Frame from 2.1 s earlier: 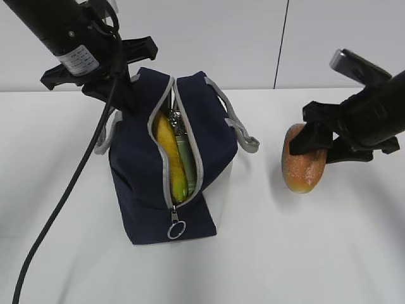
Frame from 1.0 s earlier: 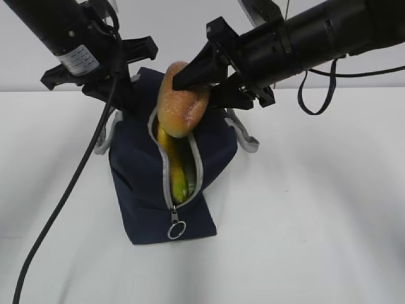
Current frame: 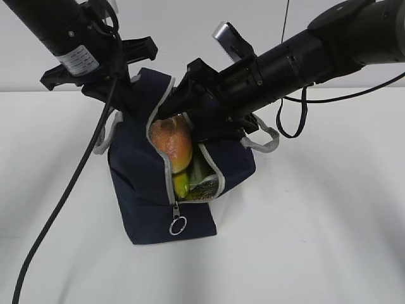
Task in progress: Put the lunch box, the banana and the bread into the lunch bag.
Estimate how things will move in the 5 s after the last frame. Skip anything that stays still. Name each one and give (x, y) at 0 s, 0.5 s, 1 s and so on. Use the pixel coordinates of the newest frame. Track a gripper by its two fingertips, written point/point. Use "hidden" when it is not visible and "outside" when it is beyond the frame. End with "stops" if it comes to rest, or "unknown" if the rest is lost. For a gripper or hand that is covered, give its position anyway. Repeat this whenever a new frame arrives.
bread roll: (170, 143) (172, 146) (177, 146) (174, 145) (188, 153) (191, 148) (194, 143) (204, 137) (220, 131) (235, 133) hidden
navy lunch bag with grey zipper: (173, 158) (171, 155) (171, 155) (171, 155) (171, 155) (175, 150) (180, 146) (194, 136) (218, 120) (230, 121) (229, 129)
yellow banana: (171, 156) (170, 157) (170, 157) (170, 157) (170, 155) hidden hidden hidden (221, 136) (227, 125) (229, 118)
robot's left gripper: (136, 110)/(136, 110) (135, 112)/(135, 112) (135, 112)/(135, 112) (135, 112)/(135, 112) (135, 111)/(135, 111) (135, 111)/(135, 111) (147, 108)/(147, 108) (166, 74)/(166, 74) (188, 71)/(188, 71) (202, 65)/(202, 65) (196, 70)/(197, 70)
robot's right gripper: (162, 115)/(190, 136) (157, 83)/(184, 101) (195, 100)/(224, 106) (196, 79)/(225, 85) (208, 85)/(238, 88) (200, 107)/(219, 111) (211, 110)/(211, 110) (235, 74)/(235, 74) (241, 66)/(241, 66) (258, 71)/(258, 71) (253, 91)/(254, 91)

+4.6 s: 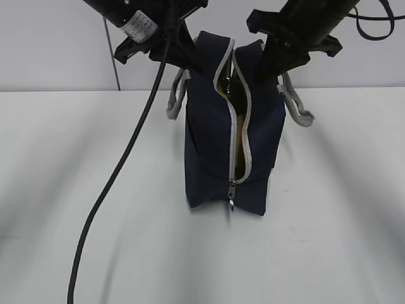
navy lunch bag with grey zipper: (233, 122) (227, 131) (228, 134) stops
robot's left gripper: (201, 66)/(201, 66) (191, 73)/(198, 69) (180, 86)/(209, 72) (161, 49)/(191, 36) (137, 69)/(169, 58) (102, 95)/(133, 88) (77, 130)/(107, 129) (79, 131)/(108, 130) stops
robot's right gripper: (256, 81)/(256, 81) (249, 90)/(256, 92) (243, 70)/(267, 76) (261, 40)/(288, 49) (295, 87)/(324, 94) (294, 183)/(317, 179) (275, 228)/(290, 207) (269, 223)/(284, 204) (259, 253)/(271, 230) (236, 242)/(246, 224) (229, 238)/(238, 223)

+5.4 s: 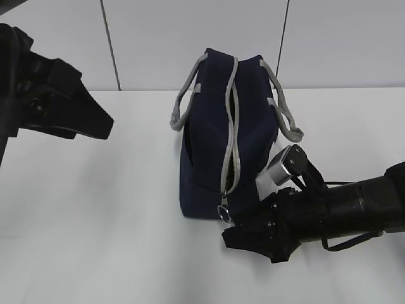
robot's right gripper: (226, 240)/(234, 224) (225, 225)/(230, 214) (228, 226)/(233, 216) (227, 228)/(232, 217) (227, 224)/(232, 213) (227, 224)/(232, 213) (224, 234)/(229, 222) (223, 231)/(228, 220) (224, 225)/(226, 223) (225, 229)/(225, 229) (228, 242)/(228, 242)

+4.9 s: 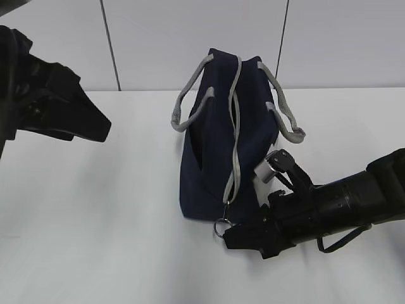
navy lunch bag with grey zipper: (230, 136) (229, 136) (228, 136) (230, 134) (230, 131) (229, 128) (227, 124) stops
robot's left gripper: (79, 132)/(105, 132) (79, 132)/(105, 132) (79, 132)/(105, 132) (79, 133)/(105, 132) (79, 132)/(105, 132) (79, 132)/(105, 132) (91, 127)/(115, 130) (118, 116)/(137, 125) (150, 108)/(168, 118) (177, 119)/(193, 129) (187, 120)/(203, 127)
robot's right gripper: (228, 241)/(228, 241) (239, 228)/(239, 228) (242, 216)/(242, 216) (244, 197)/(244, 197) (237, 172)/(237, 172) (232, 143)/(232, 143) (229, 113)/(229, 113) (226, 88)/(226, 88) stops

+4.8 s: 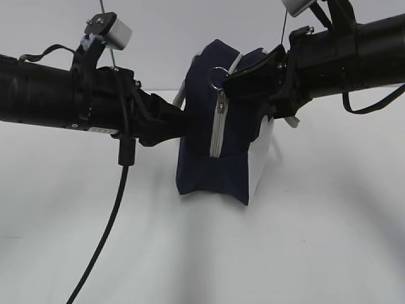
navy lunch bag with grey zipper: (226, 121) (226, 121) (226, 121) (226, 121) (227, 121) (227, 122) (228, 123) (229, 125) (228, 128) (224, 141) (222, 147)
robot's left gripper: (185, 116)/(201, 124) (187, 114)/(203, 120) (191, 128)/(207, 134) (199, 132)/(199, 132) (199, 132)/(199, 132) (201, 135)/(201, 135) (201, 144)/(201, 144) (201, 150)/(201, 150) (200, 157)/(200, 157) (198, 186)/(198, 186) (200, 194)/(200, 194)
robot's right gripper: (225, 87)/(225, 87) (225, 87)/(225, 87) (225, 87)/(225, 87) (224, 88)/(224, 88) (222, 77)/(222, 77) (224, 53)/(224, 53) (225, 56)/(225, 56) (230, 45)/(230, 45) (227, 46)/(227, 46) (239, 29)/(239, 29) (235, 38)/(235, 38)

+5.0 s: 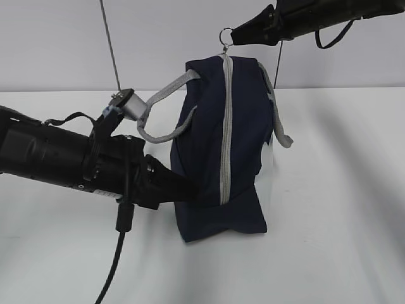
navy lunch bag with grey zipper: (222, 147) (221, 152) (221, 155) (221, 155) (221, 155) (223, 154) (228, 148) (230, 150) stops
robot's left gripper: (200, 195)/(200, 195) (199, 204)/(199, 204) (183, 165)/(197, 165) (154, 72)/(172, 54) (180, 70)/(195, 52) (201, 82)/(214, 69) (215, 59)/(215, 58) (216, 60)/(216, 60) (216, 62)/(217, 61) (216, 62)/(216, 62) (200, 74)/(219, 62)
robot's right gripper: (234, 37)/(234, 37) (235, 47)/(235, 47) (234, 45)/(234, 45) (234, 45)/(234, 45) (234, 45)/(234, 45) (234, 45)/(234, 45) (236, 52)/(236, 52) (234, 64)/(234, 64) (235, 75)/(235, 75) (237, 80)/(237, 80) (238, 80)/(247, 76)

